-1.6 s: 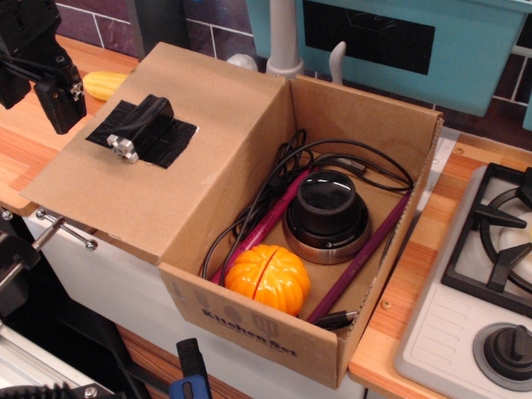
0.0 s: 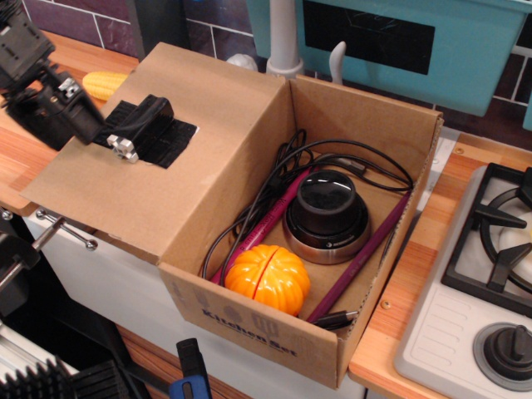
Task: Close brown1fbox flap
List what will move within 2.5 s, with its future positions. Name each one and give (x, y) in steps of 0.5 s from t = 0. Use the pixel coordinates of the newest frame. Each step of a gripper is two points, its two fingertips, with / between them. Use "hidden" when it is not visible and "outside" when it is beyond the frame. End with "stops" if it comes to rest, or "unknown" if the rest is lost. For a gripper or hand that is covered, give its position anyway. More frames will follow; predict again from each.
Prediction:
brown cardboard box flap: (156, 146) (162, 132) (168, 118) (195, 110) (283, 147) (307, 183)
black robot gripper: (56, 148)/(91, 141) (62, 122)/(126, 143) (68, 96)/(161, 144) (105, 90)/(215, 146) (239, 153)/(332, 161) (287, 189)/(379, 179)

